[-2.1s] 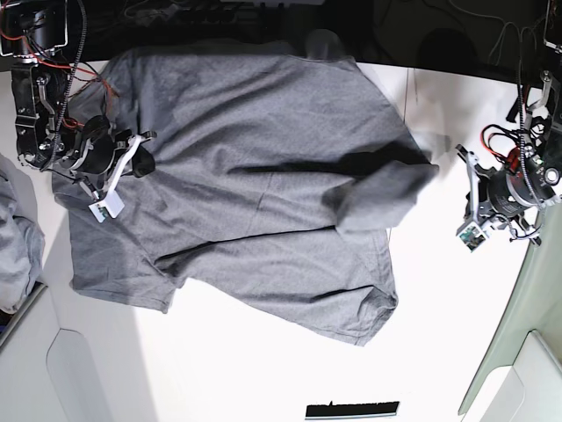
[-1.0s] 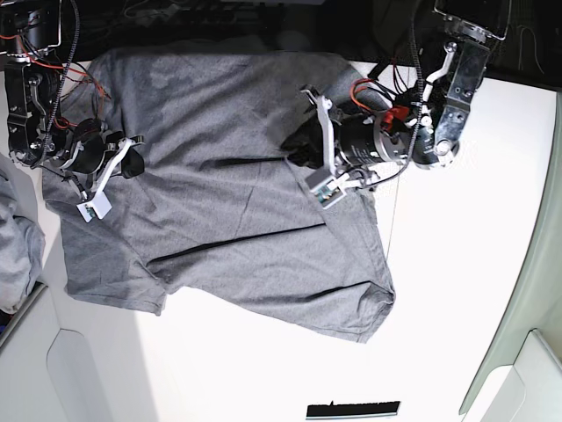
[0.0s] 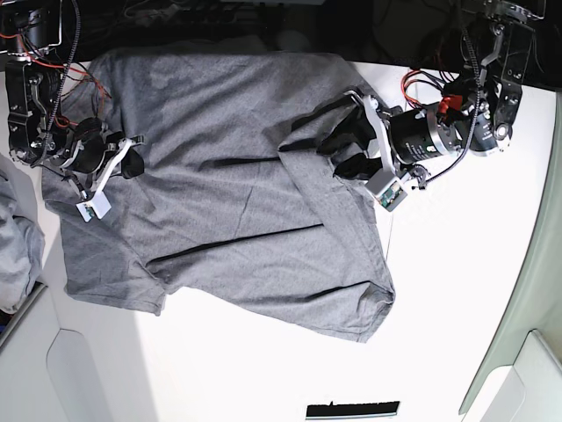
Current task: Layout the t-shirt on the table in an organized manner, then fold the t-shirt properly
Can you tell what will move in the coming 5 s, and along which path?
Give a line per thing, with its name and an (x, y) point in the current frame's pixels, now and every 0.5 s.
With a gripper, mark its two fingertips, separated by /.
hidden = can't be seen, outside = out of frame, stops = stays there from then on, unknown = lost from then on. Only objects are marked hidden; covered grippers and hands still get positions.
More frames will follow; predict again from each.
grey t-shirt: (224, 184) (224, 184) (224, 184) (227, 183) (236, 184) (244, 185) (246, 186) (245, 187) (241, 190) (241, 192) (253, 196)
robot's left gripper: (329, 172)/(310, 149) (333, 162)/(312, 143) (319, 165)/(303, 152) (370, 192)/(369, 191) (496, 232)/(496, 231) (503, 233)/(485, 221) (425, 174)/(408, 159) (423, 128)/(408, 117) (401, 129)/(387, 118) (410, 221)/(395, 208) (367, 250)/(360, 246)
robot's right gripper: (143, 162)/(143, 162) (144, 162)/(144, 162) (144, 162)/(144, 162) (143, 161)/(142, 162) (143, 162)/(143, 162) (147, 164)/(142, 166) (141, 164)/(141, 164) (137, 145)/(137, 145) (118, 232)/(118, 232) (126, 218)/(126, 218) (145, 124)/(144, 125)

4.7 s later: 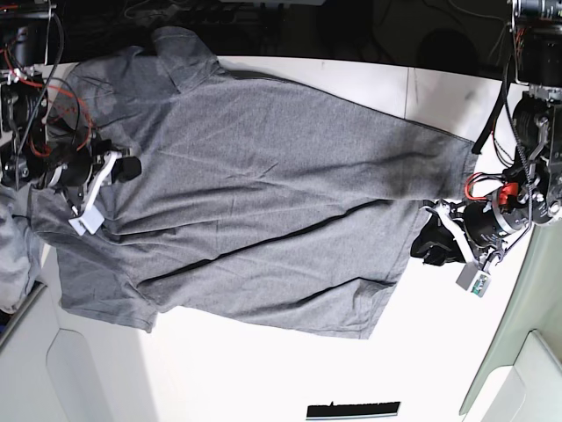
grey t-shirt: (242, 193) (260, 198) (276, 203) (281, 208) (280, 209) (280, 209) (280, 209) (280, 209) (280, 209) (273, 207) (266, 206)
robot's left gripper: (417, 260)/(402, 252) (367, 249)/(361, 246) (453, 222)/(447, 221) (436, 221)/(428, 217) (469, 183)/(458, 180) (480, 130)/(466, 129) (476, 91)/(462, 87) (458, 87)/(441, 84) (446, 95)/(429, 92) (448, 104)/(447, 104) (484, 141)/(483, 141)
robot's right gripper: (139, 175)/(138, 175) (138, 113)/(137, 113) (118, 169)/(118, 169) (116, 197)/(115, 197) (39, 161)/(30, 159) (78, 137)/(60, 133) (110, 142)/(94, 137) (111, 139)/(101, 136) (112, 139)/(102, 136) (104, 132)/(104, 131) (67, 140)/(67, 140)

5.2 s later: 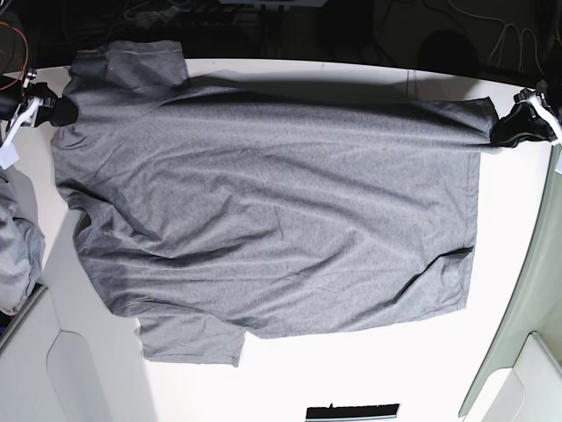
grey t-shirt: (265, 207) (265, 212) (268, 228) (268, 232) stops
robot's left gripper: (492, 144)/(491, 143) (513, 159)/(512, 159) (489, 173)/(488, 172) (488, 163)/(487, 163) (494, 170)/(493, 170) (495, 168)/(493, 168) (490, 169)/(489, 169) (486, 166)/(485, 166) stops
robot's right gripper: (72, 121)/(72, 120) (76, 114)/(75, 114) (71, 189)/(70, 189) (89, 167)/(88, 167) (78, 193)/(77, 193) (100, 204)/(79, 207) (92, 122)/(71, 122) (117, 145)/(98, 140) (112, 144)/(94, 138) (109, 151)/(91, 144) (123, 141)/(123, 141)

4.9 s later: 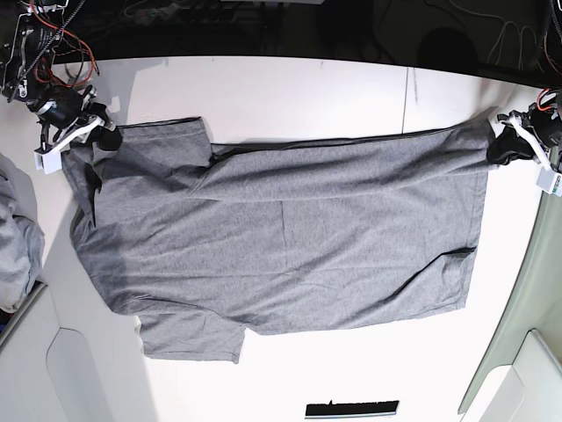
grey t-shirt: (270, 236) (267, 229) (266, 197) (266, 198) (269, 218) (272, 233) (272, 237) stops
robot's left gripper: (487, 165)/(486, 165) (501, 178)/(500, 177) (501, 135)/(500, 135) (522, 130)/(521, 129) (533, 166)/(532, 166) (508, 184)/(507, 184) (491, 215)/(490, 214) (489, 205)/(488, 205) (487, 199)/(474, 196) (510, 201)/(492, 199) (484, 191)/(467, 191)
robot's right gripper: (118, 147)/(118, 147) (92, 111)/(91, 111) (82, 50)/(81, 50) (89, 48)/(88, 49) (60, 168)/(59, 168) (79, 239)/(78, 239) (112, 256)/(111, 256) (124, 157)/(124, 157) (124, 148)/(105, 153) (52, 185)/(32, 183) (83, 169)/(65, 161)

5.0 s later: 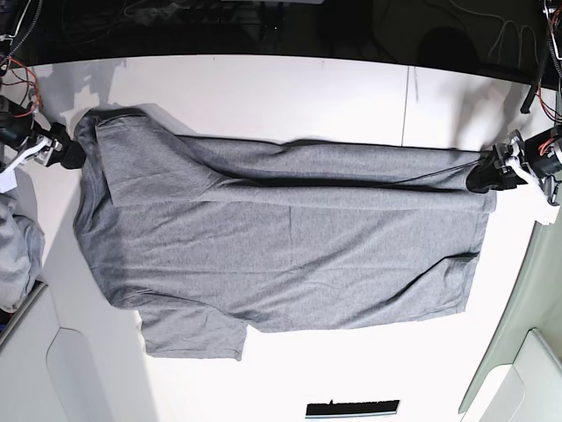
grey t-shirt: (270, 237) (270, 237) (270, 237) (268, 235) (259, 200) (250, 180) (243, 174) stops
robot's left gripper: (484, 191)/(467, 191) (515, 195)/(495, 197) (497, 189)/(480, 195) (462, 181)/(460, 182) (466, 136)/(464, 136) (460, 116)/(458, 116) (472, 124)/(459, 121) (479, 183)/(464, 175) (462, 239)/(443, 232) (477, 233)/(459, 235) (460, 237)/(442, 240)
robot's right gripper: (83, 169)/(65, 161) (128, 174)/(110, 165) (131, 172)/(114, 163) (127, 162)/(125, 161) (87, 131)/(85, 130) (74, 102)/(72, 102) (59, 125)/(49, 120) (15, 191)/(5, 187) (53, 268)/(38, 268) (63, 269)/(42, 263) (70, 238)/(50, 230)

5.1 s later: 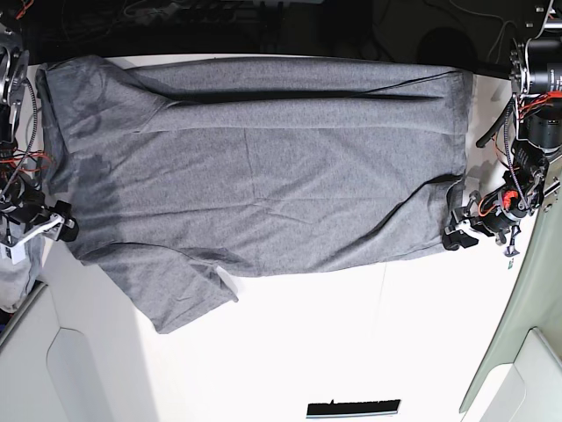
grey t-shirt: (243, 172) (243, 172) (243, 173) (239, 158) (237, 146) (238, 144) (240, 142) (241, 137) (242, 132) (243, 126) (245, 121)
robot's left gripper: (453, 239)/(434, 241) (441, 238)/(437, 238) (444, 249)/(442, 249) (462, 216)/(461, 216) (453, 188)/(452, 187) (448, 185)/(446, 184) (448, 184)/(446, 184) (444, 179)/(443, 178) (452, 179)/(451, 179) (450, 174)/(449, 174) (476, 148)/(463, 140)
robot's right gripper: (78, 240)/(57, 232) (97, 250)/(76, 243) (78, 261)/(77, 261) (41, 226)/(40, 226) (49, 197)/(30, 193) (90, 258)/(69, 254) (147, 246)/(127, 244) (138, 244)/(137, 243) (102, 166)/(101, 166) (102, 128)/(85, 133) (94, 172)/(75, 177)

